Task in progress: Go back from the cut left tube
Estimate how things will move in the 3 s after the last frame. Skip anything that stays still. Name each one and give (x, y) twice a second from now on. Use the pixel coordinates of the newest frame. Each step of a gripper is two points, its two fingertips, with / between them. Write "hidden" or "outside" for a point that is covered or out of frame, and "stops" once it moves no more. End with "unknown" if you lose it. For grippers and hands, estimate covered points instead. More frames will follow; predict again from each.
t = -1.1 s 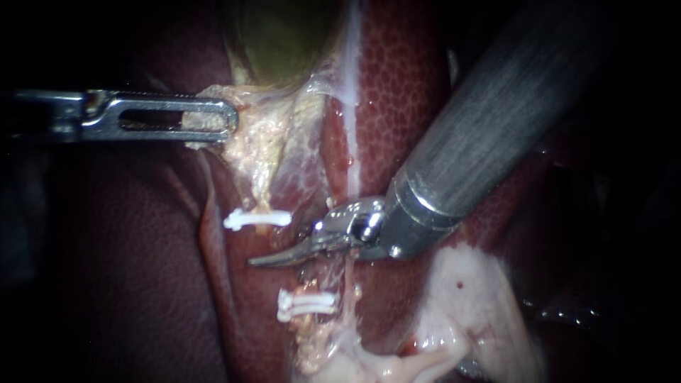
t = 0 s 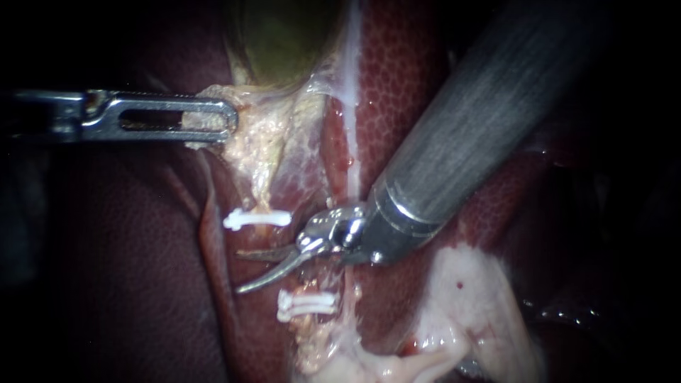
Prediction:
gallbladder with clipped duct: (275, 94) (274, 94) (273, 94) (274, 94) (281, 94) (293, 96) (298, 96)
left forceps gripper: (237, 115)/(234, 126) (236, 115)/(233, 126) (235, 115)/(232, 126) (236, 115)/(233, 126) (250, 117)/(247, 127) (278, 122)/(275, 133) (298, 130)/(295, 141)
right scissors gripper: (237, 292)/(236, 253) (285, 298)/(277, 255) (333, 305)/(318, 257) (386, 262)/(371, 208) (406, 253)/(389, 194) stops

